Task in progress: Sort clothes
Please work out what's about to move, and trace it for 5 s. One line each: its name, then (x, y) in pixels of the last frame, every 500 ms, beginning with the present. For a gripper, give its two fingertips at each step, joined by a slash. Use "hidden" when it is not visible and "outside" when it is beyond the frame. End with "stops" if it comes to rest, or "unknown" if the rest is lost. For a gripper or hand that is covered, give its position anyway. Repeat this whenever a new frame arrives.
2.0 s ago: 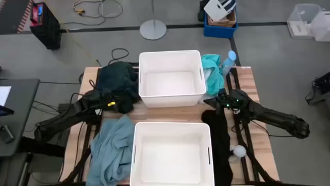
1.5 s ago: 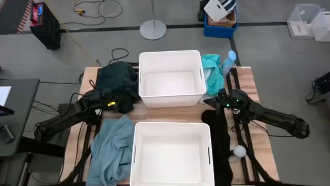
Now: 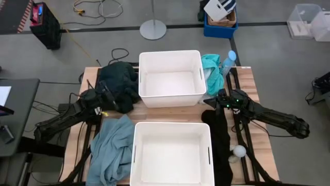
robot's left gripper: (123, 89)/(123, 89) (113, 92)/(113, 92) (117, 90)/(117, 91) (113, 79)/(113, 79) (123, 79)/(124, 80) (123, 79)/(129, 84) (125, 85)/(129, 92) (122, 88)/(128, 97) (123, 96)/(128, 103) (120, 100)/(122, 101) (113, 88)/(114, 90)
robot's right gripper: (203, 102)/(203, 101) (203, 101)/(204, 101) (210, 87)/(210, 87) (233, 76)/(233, 75) (219, 64)/(219, 63) (217, 60)/(215, 58) (213, 66)/(210, 60) (208, 70)/(205, 64) stops

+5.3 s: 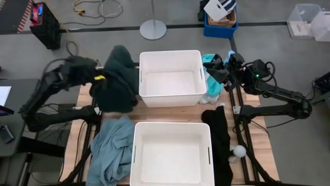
dark green garment: (117, 83) (136, 55) (163, 63) (170, 71) (171, 71) (171, 71) (171, 71) (171, 71) (171, 71) (171, 72) (172, 75)
robot's left gripper: (107, 71)/(109, 72) (113, 41)/(115, 43) (158, 52)/(160, 54) (165, 61)/(169, 68) (143, 47)/(148, 55) (134, 68)/(138, 76) stops
robot's right gripper: (208, 70)/(204, 64) (208, 70)/(204, 64) (216, 65)/(211, 59) (216, 72)/(211, 65) (205, 83)/(201, 77) (205, 105)/(203, 99) (219, 124)/(222, 119) (217, 134)/(223, 129) (214, 140)/(220, 135) (212, 143)/(213, 143) (220, 133)/(221, 133)

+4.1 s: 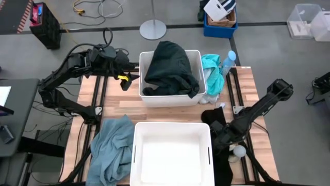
black garment: (219, 145) (218, 142) (216, 139) (208, 117) (191, 78) (175, 71) (167, 79) (163, 82) stops
robot's left gripper: (135, 68)/(139, 77) (135, 68)/(139, 76) (135, 68)/(139, 76) (135, 68)/(139, 76) (135, 68)/(139, 76) (134, 67)/(139, 75) (132, 67)/(138, 74) (130, 79)/(134, 87) (132, 101)/(135, 108) (115, 121)/(118, 129) (115, 134)/(120, 140)
robot's right gripper: (212, 142)/(217, 137) (214, 143)/(214, 142) (220, 130)/(220, 130) (215, 107)/(215, 107) (211, 60)/(211, 59) (187, 49)/(187, 48) (168, 65)/(174, 59) (185, 63)/(189, 53) (203, 80)/(204, 69) (205, 83)/(207, 72) (205, 82)/(207, 71)

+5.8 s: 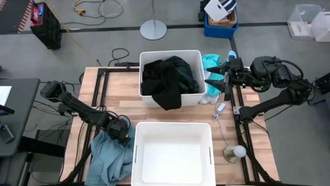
grey-blue garment: (111, 152) (112, 150) (118, 125) (119, 98) (110, 86) (118, 107) (173, 137) (165, 154) (166, 157) stops
robot's left gripper: (118, 136)/(123, 141) (121, 133)/(122, 133) (119, 108)/(120, 109) (114, 88)/(114, 90) (99, 74)/(98, 77) (113, 105)/(112, 109) (174, 129)/(174, 132) (160, 146)/(160, 148) (154, 139)/(155, 149) (149, 109)/(146, 122) (115, 64)/(112, 82)
robot's right gripper: (205, 81)/(207, 70) (205, 81)/(207, 70) (205, 80)/(207, 70) (205, 81)/(207, 70) (205, 81)/(207, 70) (205, 81)/(207, 69) (209, 76)/(211, 63) (209, 74)/(213, 64) (214, 67)/(222, 62) (209, 68)/(218, 67) (208, 69)/(216, 71)

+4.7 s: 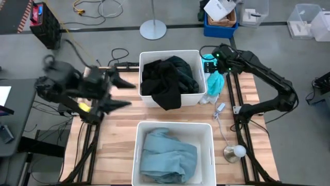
turquoise and white shorts: (211, 78) (211, 78) (212, 78) (212, 77) (212, 77) (213, 75) (206, 85) (186, 113) (171, 140) (172, 156) (173, 157)
robot's left gripper: (137, 90)/(132, 105) (108, 61)/(105, 79) (111, 65)/(108, 83) (112, 67)/(109, 85) (121, 73)/(119, 90) (123, 68)/(122, 85) (125, 63)/(126, 78) (129, 66)/(131, 80) (131, 70)/(134, 83) stops
robot's right gripper: (208, 69)/(218, 69) (207, 69)/(216, 72) (210, 72)/(217, 74) (211, 76)/(212, 76) (213, 64)/(213, 64) (217, 48)/(217, 48) (213, 65)/(213, 65) (212, 103)/(212, 103) (191, 157)/(191, 157) (186, 180)/(186, 180) (184, 155)/(184, 155)

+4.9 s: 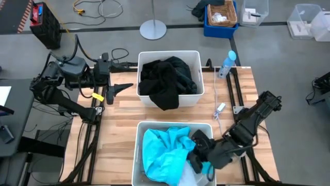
robot's left gripper: (131, 70)/(133, 84) (130, 72)/(133, 85) (129, 75)/(131, 87) (129, 75)/(131, 87) (128, 72)/(130, 85) (128, 74)/(129, 87) (119, 79)/(119, 79) (124, 91)/(124, 91) (130, 102)/(130, 102) (129, 100)/(129, 100) (124, 101)/(124, 101)
robot's right gripper: (184, 158)/(184, 158) (180, 151)/(180, 151) (182, 150)/(183, 150) (180, 152)/(182, 148) (182, 151)/(185, 141) (195, 152)/(195, 144) (178, 125)/(178, 125) (167, 106)/(167, 106) (189, 102)/(189, 102) (205, 105)/(205, 105) (205, 109)/(205, 109)

